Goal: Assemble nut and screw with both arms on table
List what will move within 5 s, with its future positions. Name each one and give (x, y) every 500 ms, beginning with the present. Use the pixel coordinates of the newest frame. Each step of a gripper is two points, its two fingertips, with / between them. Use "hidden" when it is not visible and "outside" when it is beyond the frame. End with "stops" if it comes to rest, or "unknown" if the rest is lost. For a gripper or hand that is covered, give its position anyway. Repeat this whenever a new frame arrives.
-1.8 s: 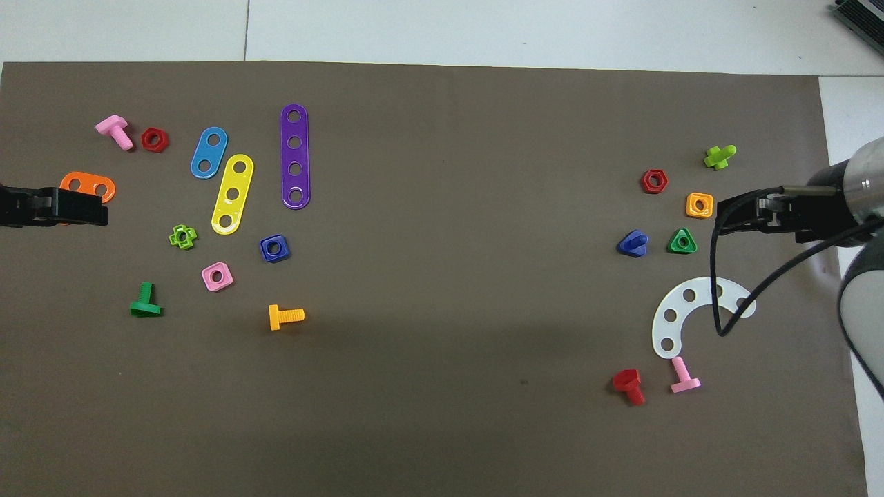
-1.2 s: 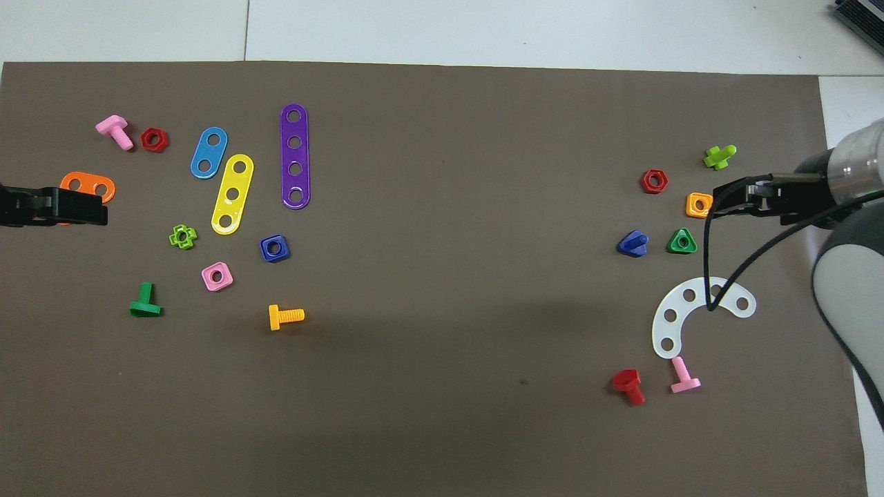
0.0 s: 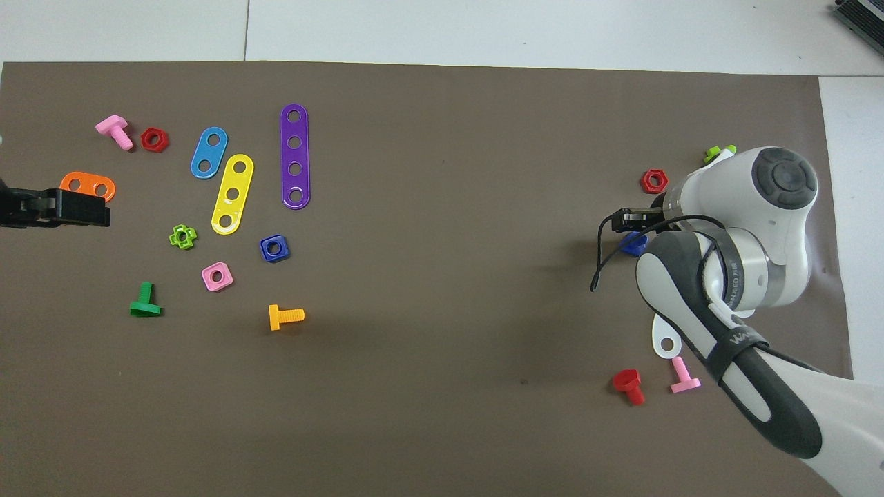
blue triangular-head screw: (633, 244) (633, 244) (633, 244) (632, 243) (617, 238) (547, 230) (499, 240) hidden hidden (452, 266) (452, 266)
robot's left gripper: (99, 215)/(19, 218) (100, 215)/(19, 218) (100, 215)/(19, 218) (100, 215)/(19, 217) (99, 214)/(19, 217) (99, 214)/(19, 217) (105, 212)/(25, 214) (191, 212)/(125, 209) (256, 217)/(207, 218) (292, 227)/(251, 230) (289, 236)/(257, 238)
robot's right gripper: (658, 226)/(621, 225) (652, 235)/(618, 235) (648, 236)/(622, 235) (643, 236)/(627, 237) (636, 227)/(627, 227) (556, 221)/(546, 219) (488, 238)/(478, 236) (463, 250)/(453, 248) (462, 260)/(451, 258) (518, 238)/(467, 223) (627, 205)/(570, 190)

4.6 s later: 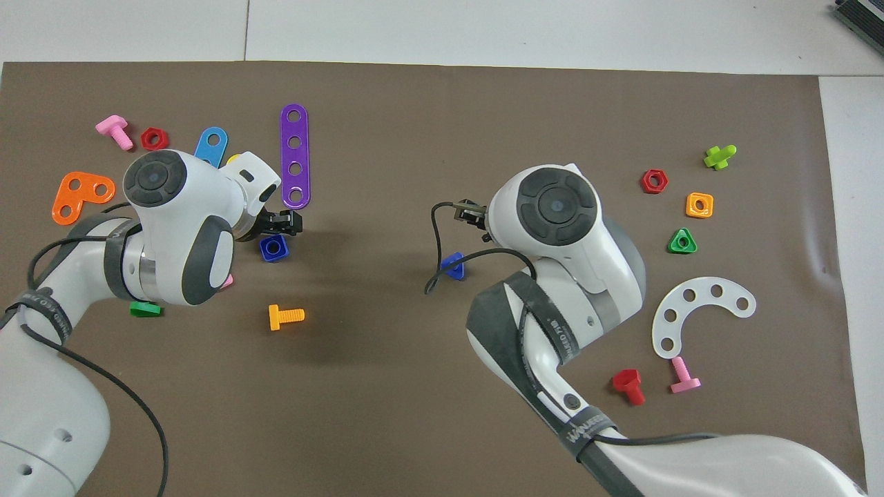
blue square nut: (275, 248) (275, 248) (287, 247) (388, 229) (457, 255) hidden hidden hidden hidden (452, 262) (455, 264)
robot's left gripper: (291, 227)/(251, 230) (288, 237)/(258, 239) (292, 233)/(267, 234) (403, 216)/(377, 221) (467, 243)/(441, 248) (471, 262)/(446, 266) (472, 271)/(447, 275) (470, 277)/(445, 282) (465, 274)/(440, 278) (457, 246)/(432, 252) (463, 250)/(438, 256)
robot's right gripper: (530, 232)/(479, 217) (645, 203)/(587, 188) (760, 210)/(689, 199) (816, 215)/(738, 207) (814, 227)/(737, 218) stops

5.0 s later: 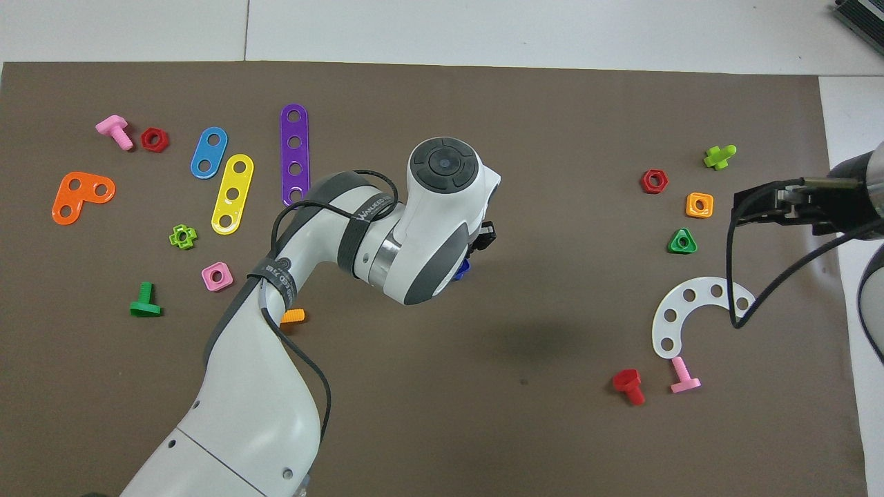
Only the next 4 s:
robot's left gripper: (464, 251)/(439, 257) (467, 243)/(442, 249) (466, 258)/(442, 264) (466, 261)/(442, 267) (466, 262)/(441, 268) (474, 256)/(427, 267) (365, 174)/(312, 189) (167, 170)/(104, 179) (117, 185)/(39, 189)

